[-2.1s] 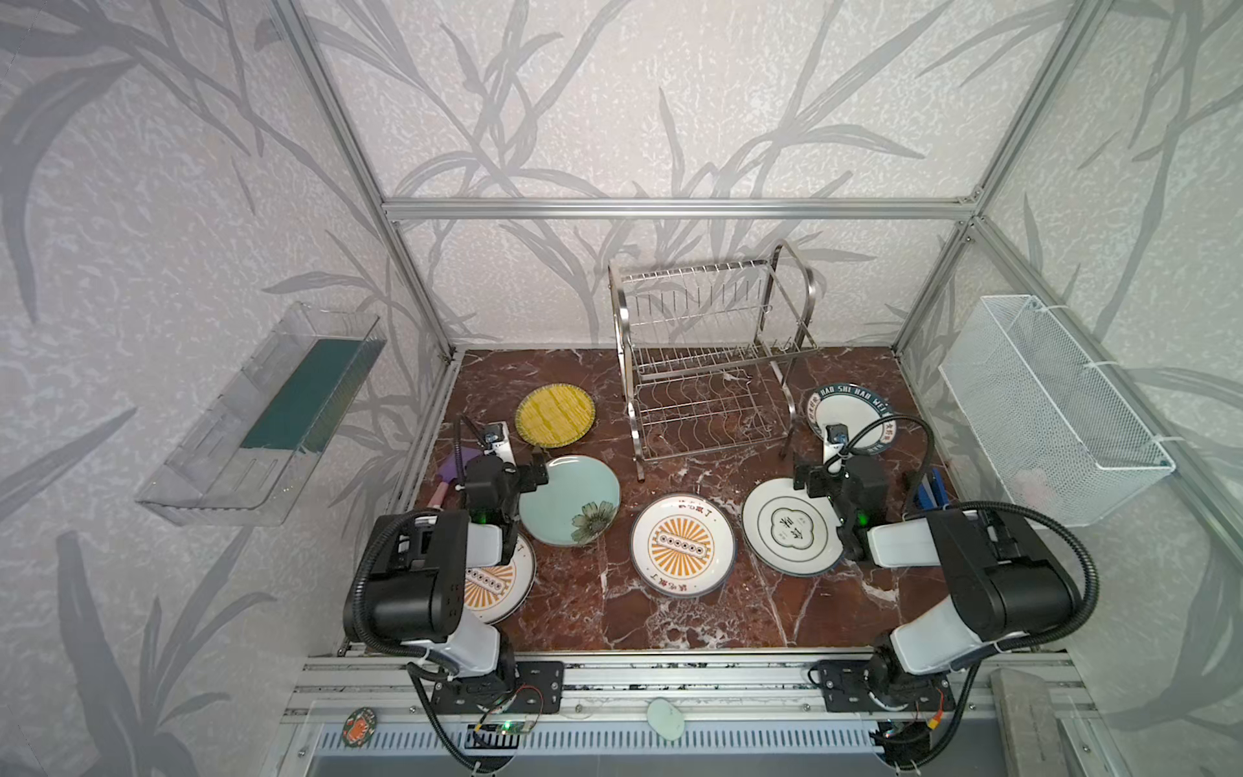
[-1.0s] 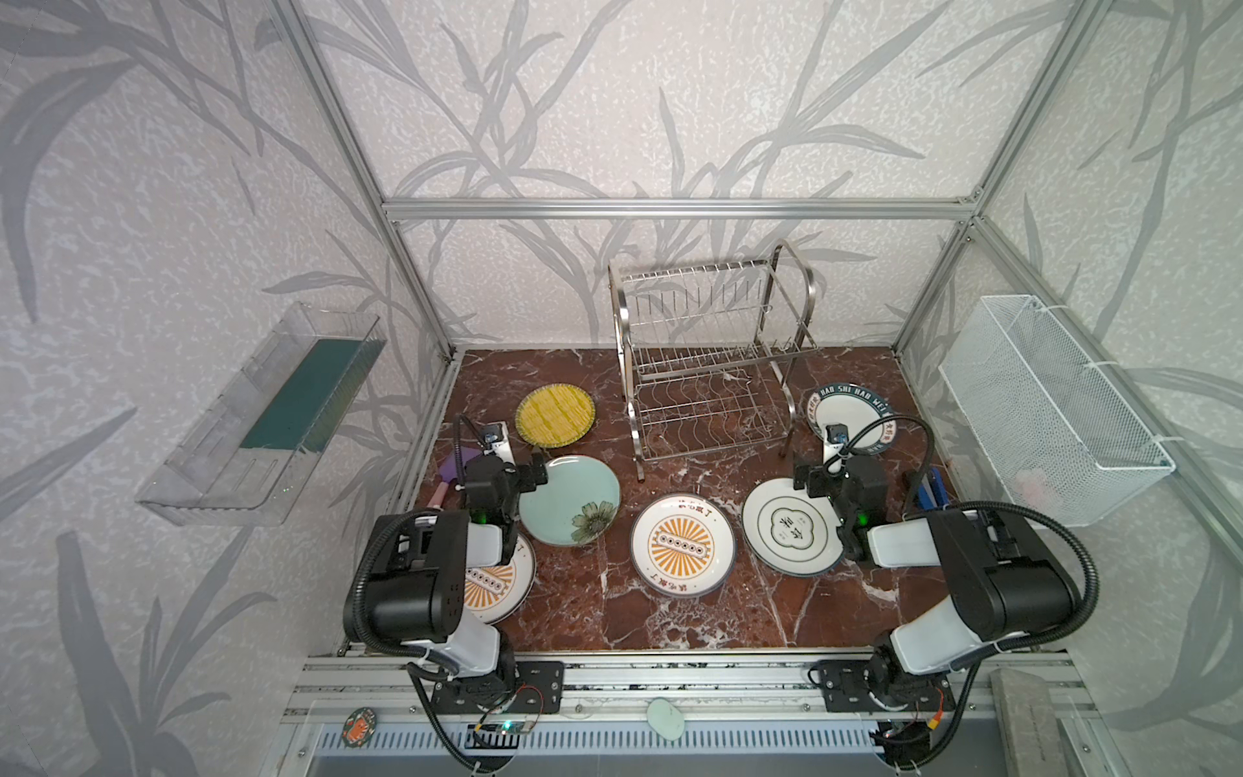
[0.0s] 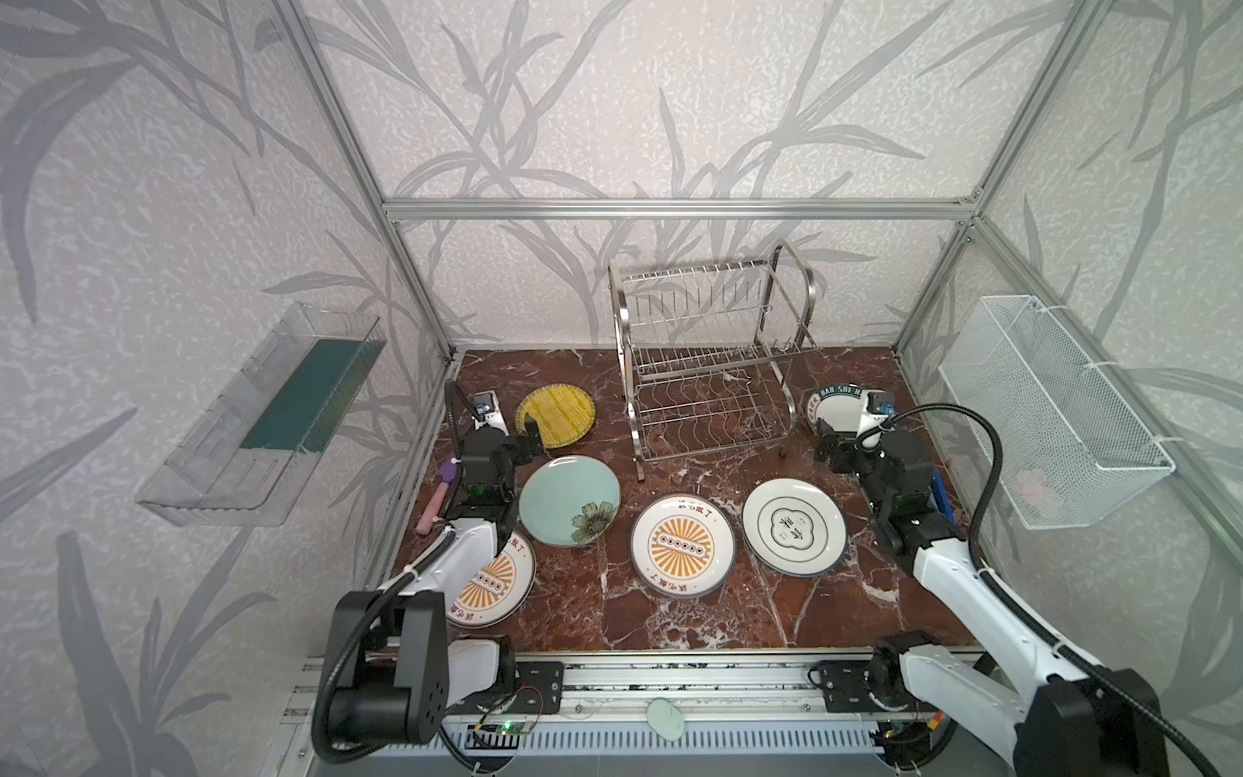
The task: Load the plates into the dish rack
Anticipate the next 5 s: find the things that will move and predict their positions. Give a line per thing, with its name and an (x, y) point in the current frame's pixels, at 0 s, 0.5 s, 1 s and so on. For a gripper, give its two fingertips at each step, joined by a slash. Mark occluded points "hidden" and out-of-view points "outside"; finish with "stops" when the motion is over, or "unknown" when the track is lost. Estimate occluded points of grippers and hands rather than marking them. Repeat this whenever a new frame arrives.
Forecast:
robot's left gripper: (476, 425)/(525, 416) (522, 425)/(567, 418) (548, 430)/(590, 426) (546, 424)/(588, 419) (550, 428)/(592, 423) stops
robot's right gripper: (819, 421)/(872, 422) (818, 439)/(855, 463) (826, 450)/(847, 483) (839, 442)/(852, 476) (840, 438)/(849, 471) (848, 436)/(853, 468) (850, 437)/(851, 471) (845, 445)/(845, 480) (843, 437)/(842, 469) (844, 442)/(844, 465) (843, 450)/(843, 462)

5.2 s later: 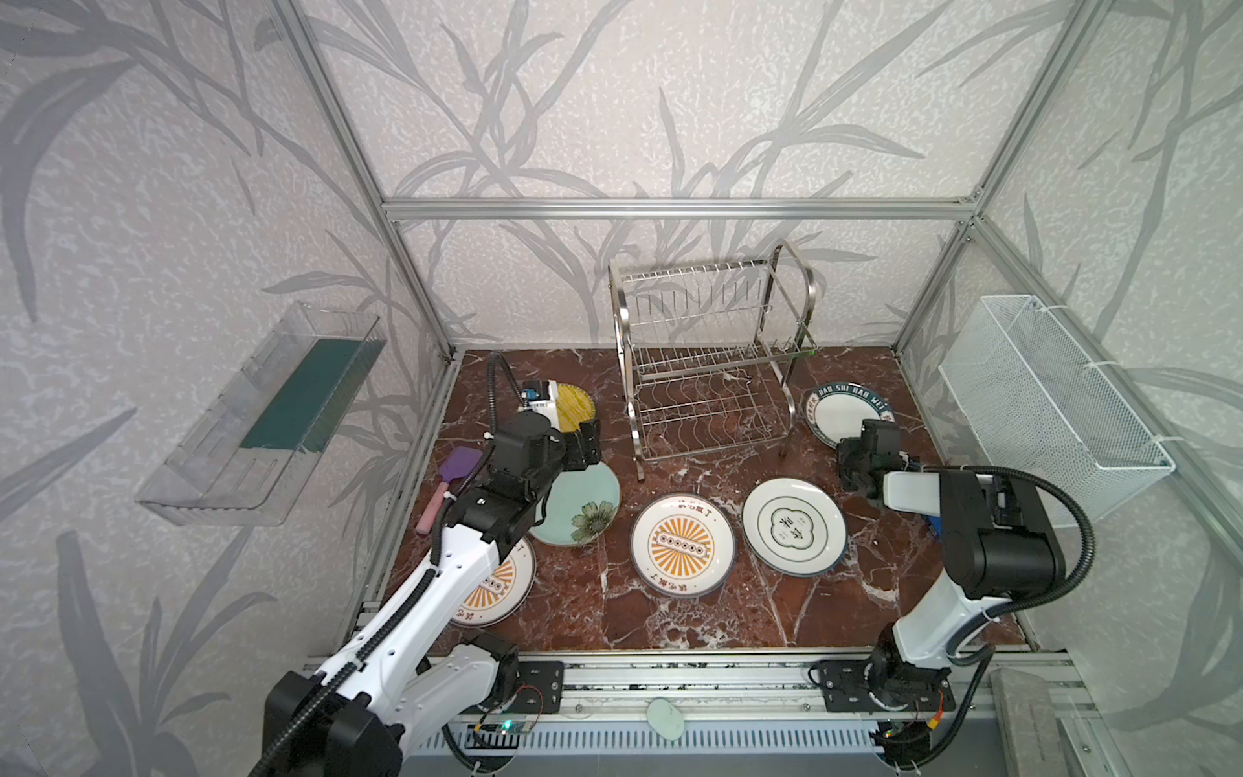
white plate with dark green lettered rim: (849, 416) (838, 418) (831, 420) (831, 420) (830, 419) (829, 418) (831, 420) (838, 432) (853, 430) (858, 432) (847, 451)
robot's right gripper: (843, 450)/(844, 459) (847, 450)/(847, 452) (854, 460)/(854, 461) (848, 455)/(849, 471) (842, 440)/(843, 456) (840, 445)/(841, 451) (843, 447)/(843, 450) (852, 463)/(852, 465) (865, 457)/(866, 459) (876, 464)/(877, 467) (868, 482)/(868, 484)

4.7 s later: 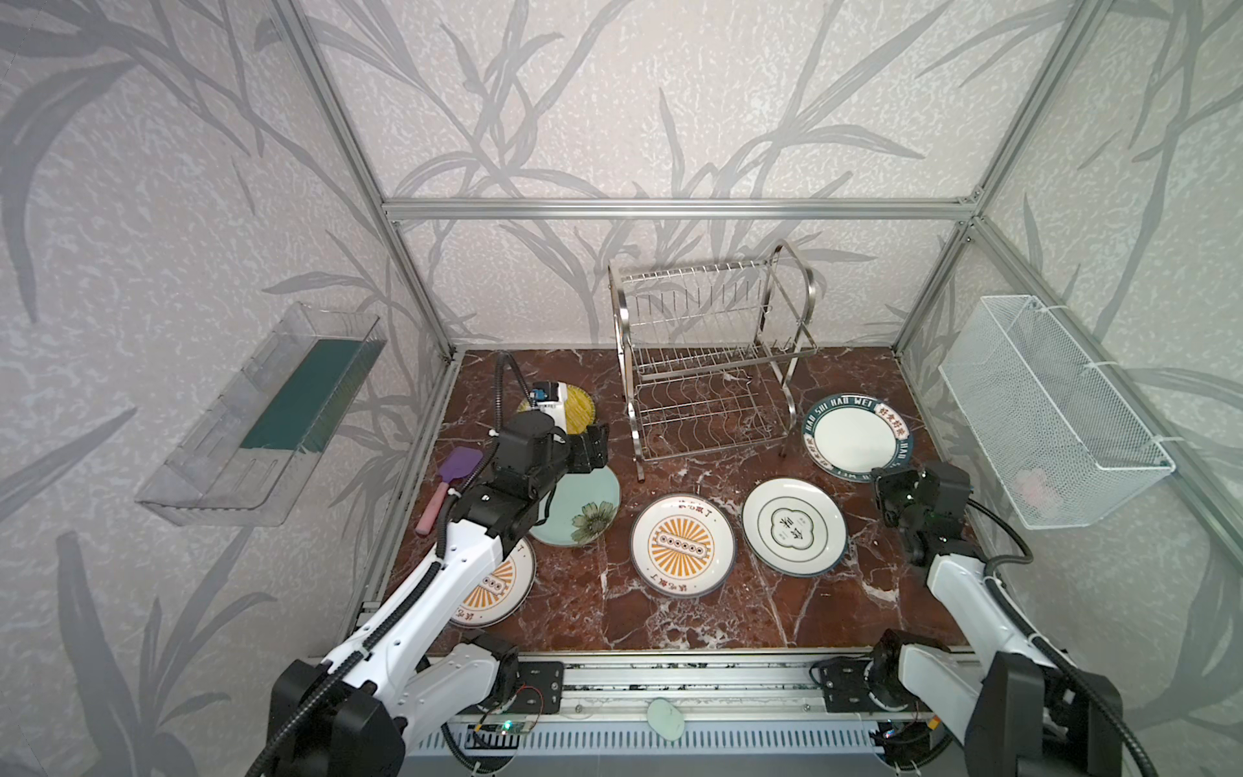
white plate with dark green lettered rim: (857, 437) (841, 460) (821, 470) (796, 497) (757, 504) (735, 500) (716, 502) (710, 494) (709, 488) (710, 481) (704, 477)
robot's left gripper: (566, 428)/(607, 426) (571, 430)/(611, 428) (573, 438)/(613, 434) (584, 452)/(616, 445) (614, 480)/(642, 474) (644, 493)/(669, 489) (661, 492)/(681, 490) (670, 492)/(679, 491) (673, 486)/(673, 486) stops
robot's right gripper: (875, 470)/(875, 473) (862, 491)/(863, 493) (851, 500)/(851, 502) (831, 518)/(832, 520) (793, 519)/(794, 520) (776, 507)/(777, 508) (755, 508)/(756, 509) (749, 500)/(749, 501) (747, 494)/(748, 495) stops

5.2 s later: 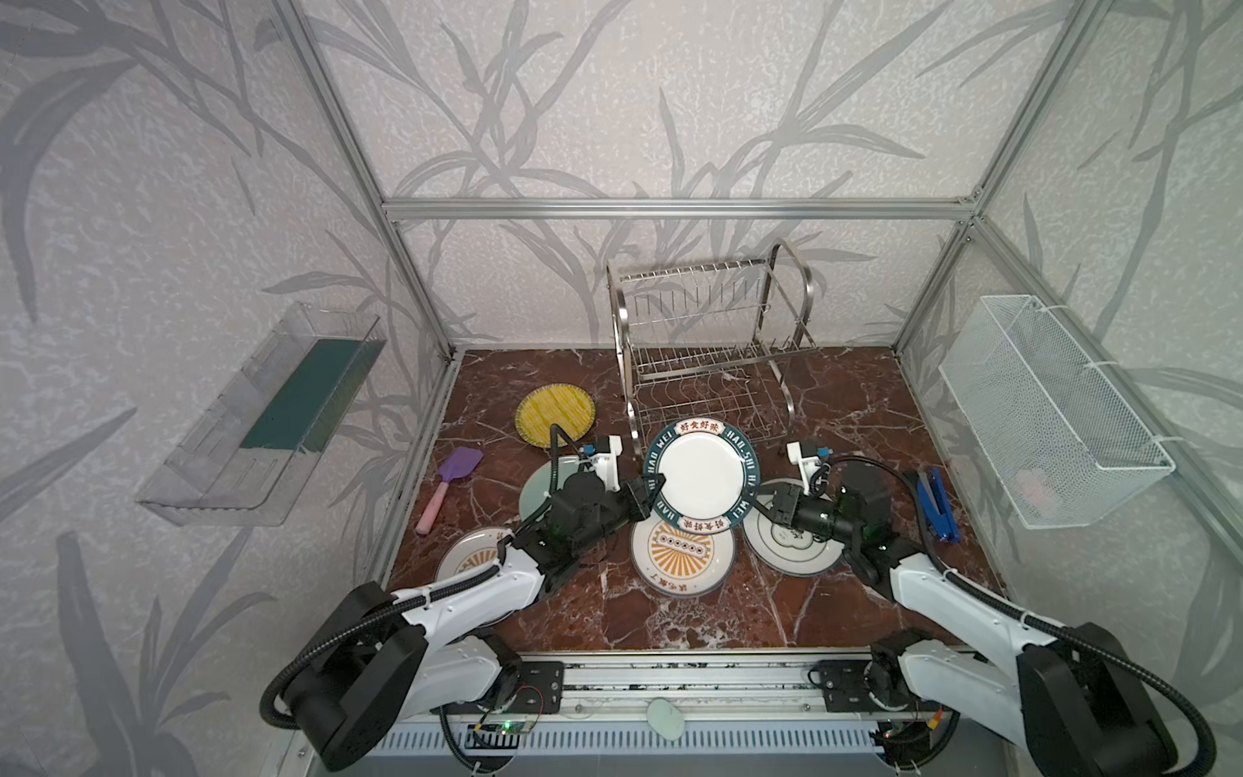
white plate with dark green lettered rim: (701, 476) (705, 474) (707, 477) (715, 482) (735, 473) (745, 439) (768, 363) (787, 310) (786, 288) (779, 272) (776, 267)
robot's left gripper: (663, 478)/(664, 478) (667, 477)/(667, 477) (668, 478)/(669, 478) (654, 492)/(675, 486) (630, 493)/(654, 489) (605, 495)/(633, 494) (598, 447)/(632, 451) (582, 419)/(619, 435) (596, 429)/(630, 447) (605, 431)/(638, 449) (605, 434)/(638, 452)
robot's right gripper: (741, 493)/(745, 495) (731, 486)/(736, 488) (734, 477)/(736, 478) (744, 489)/(746, 490) (763, 483)/(766, 484) (777, 438)/(779, 439) (800, 364)/(802, 364) (822, 311)/(826, 311) (827, 278)/(832, 278) (808, 270)/(814, 270) (801, 264)/(806, 264)

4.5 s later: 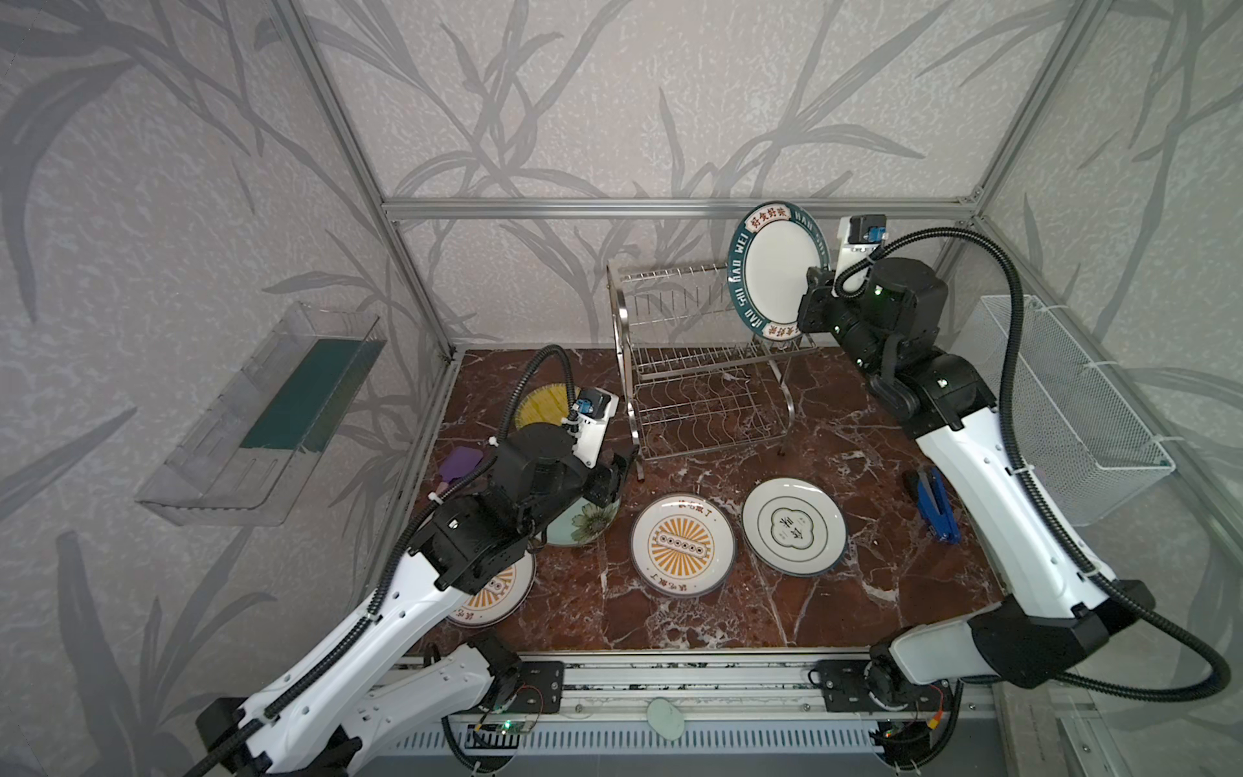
robot's right gripper: (809, 271)/(815, 271) (801, 264)/(807, 264) (796, 259)/(802, 259) (801, 259)/(806, 259) (789, 269)/(794, 268) (784, 275)/(789, 274) (784, 277)/(789, 276) (786, 277)/(791, 276) stops

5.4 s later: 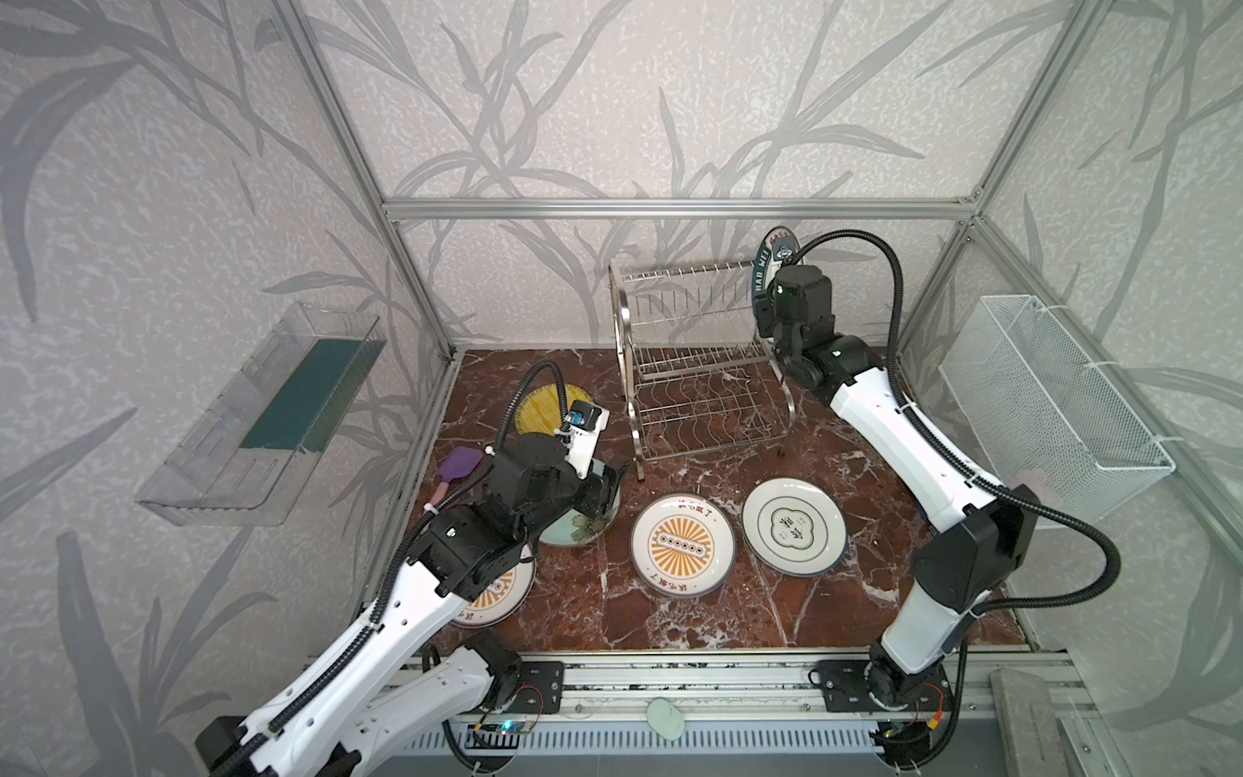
robot's left gripper: (595, 447)/(627, 463) (597, 448)/(629, 464) (597, 449)/(630, 464) (599, 451)/(636, 465) (595, 458)/(632, 465) (589, 488)/(624, 490) (588, 501)/(621, 501) stops
robot's right gripper: (771, 290)/(807, 285) (775, 282)/(829, 275) (792, 286)/(851, 281) (814, 372)/(869, 372) (794, 460)/(840, 461) (796, 504)/(833, 512) (825, 505)/(853, 520) (833, 512)/(854, 530) (827, 517)/(847, 537) (828, 519)/(840, 532) (833, 520)/(840, 528)

